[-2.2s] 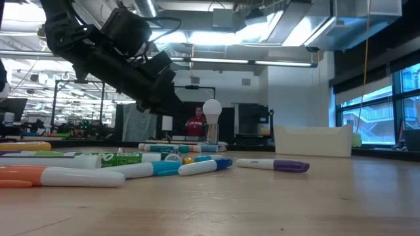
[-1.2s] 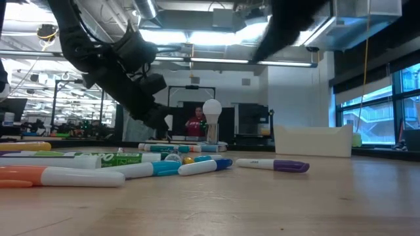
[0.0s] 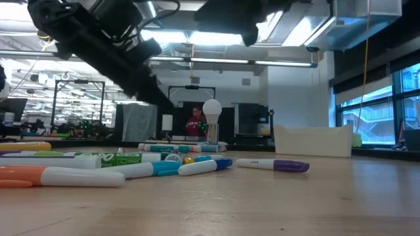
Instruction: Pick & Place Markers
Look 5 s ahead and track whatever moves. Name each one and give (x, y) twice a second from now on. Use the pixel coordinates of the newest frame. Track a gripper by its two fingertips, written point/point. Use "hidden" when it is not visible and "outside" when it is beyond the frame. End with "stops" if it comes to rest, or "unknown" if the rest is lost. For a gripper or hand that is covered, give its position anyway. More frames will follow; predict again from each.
purple Expo marker: (173, 158) (173, 158) (173, 158) (173, 158) (176, 158) (180, 158) (182, 157) (184, 157) (187, 155) (194, 154) (198, 155)
thin white marker with yellow cap: (188, 160) (188, 160) (188, 160) (188, 160) (191, 160) (196, 159) (205, 159) (215, 158) (223, 158) (225, 157) (229, 157)
robot's left gripper: (172, 107)/(174, 109) (162, 108)/(162, 109) (196, 109)/(194, 108) (226, 127)/(221, 127) (179, 148)/(169, 149) (181, 156)/(172, 159) (190, 152)/(184, 157) (197, 149)/(191, 154) (186, 155)/(180, 159) (194, 156)/(191, 159) (200, 165)/(197, 168)
robot's right gripper: (196, 19)/(199, 28) (215, 40)/(220, 45) (261, 56)/(265, 60) (263, 58)/(267, 62) (268, 57)/(271, 62) (270, 59)/(273, 64) (271, 60)/(274, 65) stops

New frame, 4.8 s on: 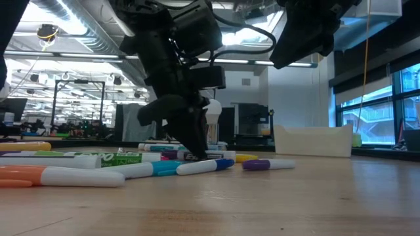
purple Expo marker: (198, 155) (198, 155) (201, 127) (205, 87) (214, 61) (216, 53) (217, 43) (215, 41) (217, 45) (277, 22) (374, 7)
robot's left gripper: (198, 164)/(196, 167) (202, 164)/(198, 168) (209, 137)/(209, 139) (207, 85)/(211, 84) (223, 59)/(224, 55) (226, 46)/(227, 40) (227, 37)/(228, 31) (227, 33)/(228, 27) (227, 38)/(228, 31) (218, 70)/(221, 64) (213, 88)/(216, 84)
robot's right gripper: (273, 62)/(277, 67) (280, 66)/(283, 71) (266, 85)/(272, 87) (241, 74)/(247, 89) (230, 40)/(234, 58) (226, 32)/(228, 46) (226, 24)/(227, 34) (217, 20)/(218, 31) (205, 23)/(205, 27) (240, 38)/(240, 41) outside

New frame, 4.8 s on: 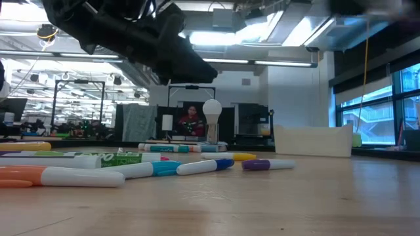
teal Expo marker: (163, 148) (163, 148) (163, 148) (163, 148) (163, 148) (193, 108) (216, 65) (217, 39) (225, 37) (276, 45) (327, 53)
robot's left gripper: (213, 81)/(217, 77) (208, 97)/(212, 95) (187, 127)/(191, 128) (169, 139)/(169, 142) (167, 157)/(167, 160) (193, 127)/(194, 126) (225, 55)/(227, 50) (224, 36)/(226, 29) (225, 33)/(227, 25) (227, 30)/(229, 20) (228, 44)/(232, 37)
robot's right gripper: (342, 11)/(340, 17) outside outside (375, 46)/(371, 55) (405, 63)/(400, 72) (331, 76)/(337, 84) (272, 63)/(278, 80) (224, 20)/(229, 41) (205, 36)/(212, 54) (204, 37)/(206, 43) (282, 84)/(283, 87)

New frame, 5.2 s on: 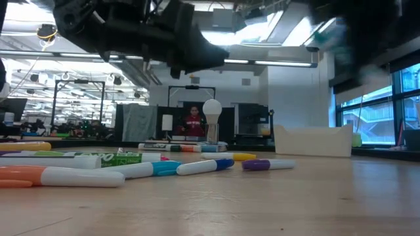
dark green Expo marker: (159, 147) (159, 147) (159, 147) (159, 147) (159, 147) (159, 147) (158, 147) (165, 140) (176, 127) (212, 84) (242, 47)
robot's left gripper: (225, 62)/(229, 57) (225, 70)/(228, 64) (208, 103)/(212, 103) (164, 136)/(167, 139) (155, 142)/(154, 146) (153, 143)/(152, 147) (150, 145)/(149, 148) (150, 157)/(150, 158) (158, 149)/(160, 148) (223, 86)/(224, 83) (245, 58)/(247, 53)
robot's right gripper: (354, 75)/(353, 78) outside outside outside outside outside outside outside (325, 68)/(327, 78) (279, 60)/(286, 74) (250, 28)/(257, 43)

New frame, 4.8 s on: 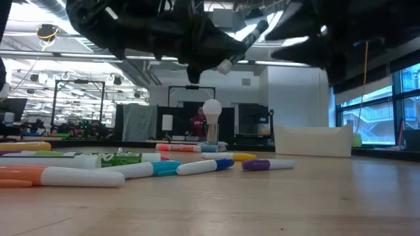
dark green Expo marker: (243, 47) (241, 46) (248, 42) (305, 25) (384, 3) hidden hidden hidden hidden hidden hidden
orange Expo marker: (178, 148) (178, 148) (178, 148) (178, 148) (178, 148) (178, 148) (178, 148) (178, 148) (178, 148) (177, 148) (210, 114)
robot's left gripper: (245, 55)/(246, 50) (248, 46)/(249, 41) (249, 42)/(250, 36) (237, 81)/(239, 78) (204, 119)/(206, 124) (192, 128)/(195, 132) (181, 139)/(181, 142) (174, 140)/(173, 143) (170, 152)/(169, 155) (168, 155)/(168, 156) (206, 117)/(208, 115)
robot's right gripper: (267, 39)/(273, 55) (240, 31)/(248, 46) (237, 31)/(239, 38) (279, 43)/(280, 46) outside outside outside outside outside outside/(408, 20) (304, 39)/(316, 52)

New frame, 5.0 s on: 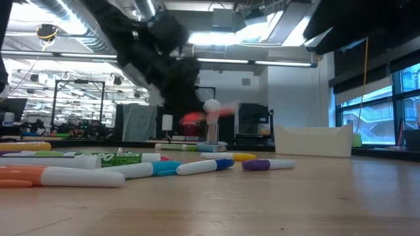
orange Expo marker: (210, 114) (238, 56) (238, 55) (238, 53) (239, 44) (241, 36) (240, 35) (254, 38) (290, 49) hidden hidden
robot's left gripper: (206, 117)/(208, 115) (234, 65)/(236, 58) (236, 60)/(237, 54) (236, 60)/(237, 55) (238, 46)/(240, 40) (239, 44)/(240, 38) (239, 45)/(240, 39) (239, 45)/(240, 35) (233, 65)/(234, 56) (215, 97)/(220, 96) (209, 103)/(215, 102)
robot's right gripper: (304, 39)/(316, 52) (275, 29)/(288, 40) outside (277, 30)/(273, 40) (256, 43)/(257, 53) (240, 31)/(241, 44) (238, 36)/(239, 43) (234, 22)/(234, 27) (249, 44)/(249, 48) (397, 50)/(394, 54) outside

